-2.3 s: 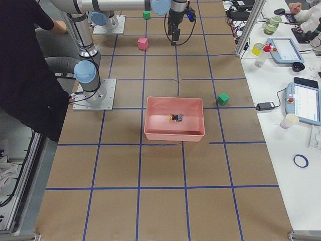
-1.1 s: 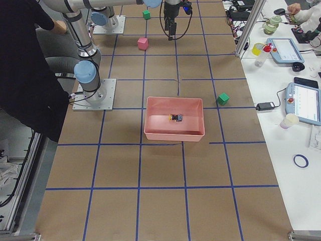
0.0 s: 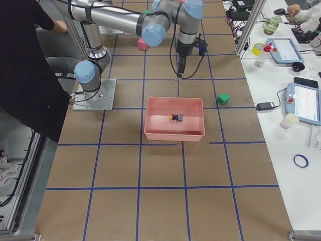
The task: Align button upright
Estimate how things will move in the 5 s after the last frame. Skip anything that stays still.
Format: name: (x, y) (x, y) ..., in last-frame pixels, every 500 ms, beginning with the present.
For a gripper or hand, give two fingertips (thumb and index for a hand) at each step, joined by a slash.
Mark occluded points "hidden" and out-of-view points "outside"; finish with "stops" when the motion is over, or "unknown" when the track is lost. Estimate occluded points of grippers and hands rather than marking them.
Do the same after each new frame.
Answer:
yellow-capped push button: (176, 118) (176, 118) (176, 118) (176, 118) (176, 118) (176, 120) (180, 112) (184, 98) (187, 79) (189, 59) (189, 52)
human hand on the left: outside outside outside outside (65, 27)/(67, 30) (60, 25)/(63, 27) (57, 24)/(61, 27) stops
robot's right gripper: (180, 65)/(179, 76) (178, 97)/(176, 109) (177, 107)/(174, 119) (177, 113)/(174, 124) (175, 115)/(173, 125) (174, 118)/(173, 123) (177, 115)/(176, 120) (185, 97)/(184, 102) (191, 71)/(191, 76) (191, 54)/(191, 58) (189, 50)/(188, 53)

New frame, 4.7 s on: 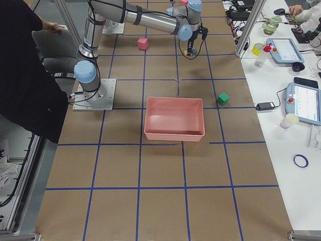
human hand on the left: (57, 25)/(61, 28) (55, 25)/(59, 29) (53, 26)/(57, 31) (51, 27)/(55, 32) (38, 57)/(41, 60) (24, 87)/(27, 89) (27, 90)/(30, 93) (36, 85)/(37, 89) (42, 81)/(43, 86) outside outside
robot's right gripper: (190, 52)/(189, 56) (188, 49)/(187, 52) (187, 48)/(186, 52) (186, 49)/(186, 53) (188, 43)/(186, 51) (188, 44)/(186, 52) (186, 47)/(182, 56) (181, 48)/(177, 58) (177, 39)/(177, 50) (172, 32)/(173, 42) (172, 31)/(173, 41)

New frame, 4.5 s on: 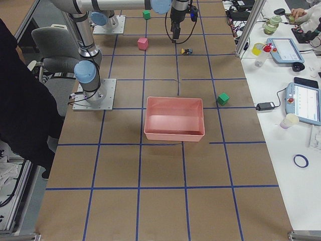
robot's left gripper: outside/(172, 2) outside/(172, 2) outside/(173, 2) (177, 3)/(178, 9) (178, 22)/(180, 29) (177, 35)/(178, 43) (181, 41)/(183, 48) (183, 45)/(185, 52) (182, 48)/(184, 54) (185, 48)/(186, 52) (187, 42)/(187, 45)

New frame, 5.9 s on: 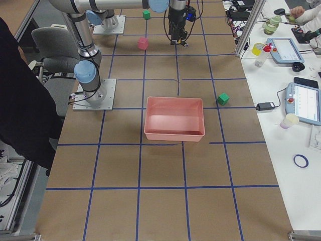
yellow-capped push button: (183, 43) (180, 46) (177, 49) stops
robot's left gripper: (178, 43)/(181, 45) (172, 46)/(176, 48) (172, 47)/(176, 48) (172, 48)/(177, 49) (172, 48)/(178, 50) (177, 38)/(187, 40) (178, 18)/(187, 21) outside/(174, 3) outside outside outside
robot's right gripper: (170, 35)/(172, 45) (170, 35)/(172, 45) (170, 35)/(172, 45) (170, 35)/(172, 45) (170, 35)/(172, 44) (170, 35)/(172, 44) (170, 35)/(172, 44) (170, 35)/(172, 44) (168, 31)/(170, 41) (170, 27)/(172, 38) (170, 27)/(172, 38)

